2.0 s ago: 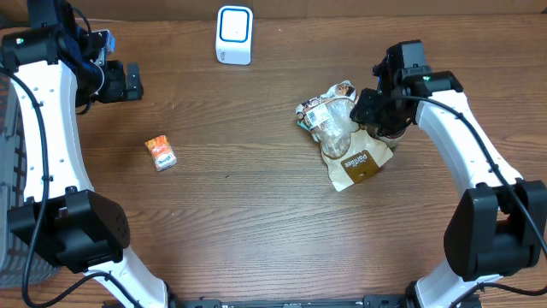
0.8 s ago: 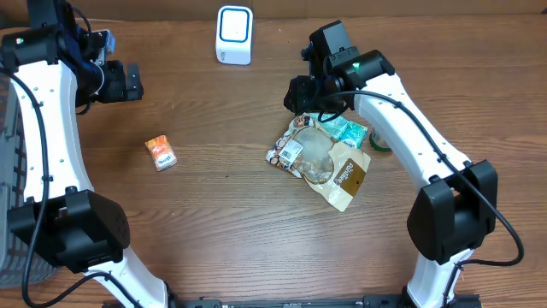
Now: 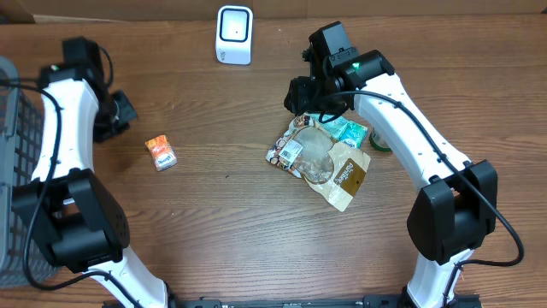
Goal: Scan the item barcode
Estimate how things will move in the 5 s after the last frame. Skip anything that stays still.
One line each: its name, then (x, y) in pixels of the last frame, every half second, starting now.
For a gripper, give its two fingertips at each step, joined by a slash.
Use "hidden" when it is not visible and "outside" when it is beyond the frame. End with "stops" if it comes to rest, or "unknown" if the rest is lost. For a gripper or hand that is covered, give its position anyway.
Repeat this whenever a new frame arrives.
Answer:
small orange packet: (161, 152) (168, 151) (192, 146) (223, 140) hidden (227, 132) (233, 126) (237, 123) (237, 123) (236, 125) (231, 115)
robot's left gripper: (123, 132)/(123, 131) (143, 156)/(143, 156) (209, 142)/(209, 142) (180, 116)/(182, 115) (110, 112)/(146, 86) stops
robot's right gripper: (288, 105)/(310, 105) (289, 105)/(310, 105) (289, 105)/(310, 105) (279, 103)/(298, 104) (199, 138)/(212, 136) (223, 157)/(236, 156) (252, 105)/(266, 107) (247, 119)/(258, 122) (234, 127)/(244, 130) (241, 134)/(241, 134) (244, 137)/(245, 137)

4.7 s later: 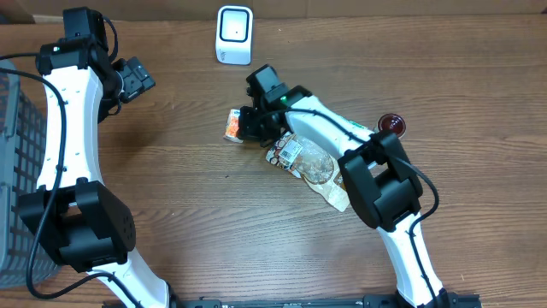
small orange packet: (236, 126) (229, 109) (250, 85) (258, 67) hidden (233, 31) (233, 30) hidden hidden hidden (331, 124)
robot's right gripper: (241, 135)/(241, 135) (238, 127)/(238, 127) (268, 100)/(268, 100) (268, 93)/(268, 93) outside (246, 24)/(246, 24) (247, 31)/(247, 31) (246, 29)/(246, 28) (311, 69)/(311, 69) (336, 134)/(340, 134) (330, 120)/(348, 120)

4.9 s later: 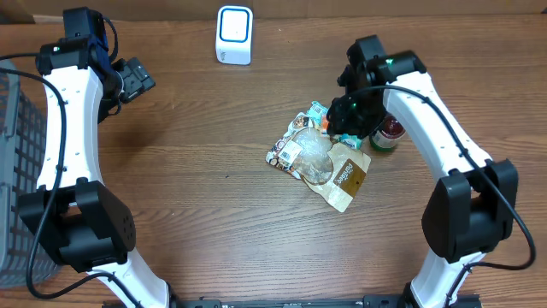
robot's left gripper: (109, 112)/(145, 87) (109, 112)/(145, 87) (109, 112)/(145, 87) (109, 112)/(145, 87) (109, 112)/(145, 87) (109, 112)/(145, 87) (109, 112)/(145, 87) (109, 112)/(145, 87) (113, 111)/(149, 86) (88, 110)/(132, 81) (102, 154)/(154, 148)
robot's right gripper: (330, 130)/(346, 130) (356, 92)/(406, 83) (398, 99)/(458, 94) (418, 113)/(473, 113) (392, 165)/(436, 162) (388, 172)/(431, 169) stops

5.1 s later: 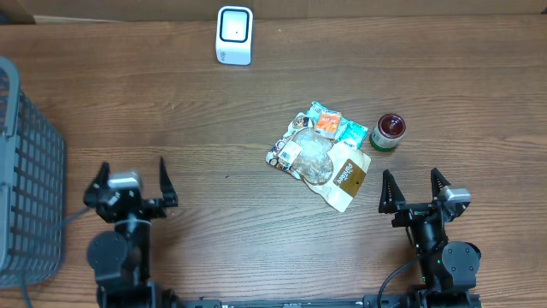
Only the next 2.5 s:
robot's left gripper: (109, 163)/(161, 159) (128, 180)/(176, 182) stops

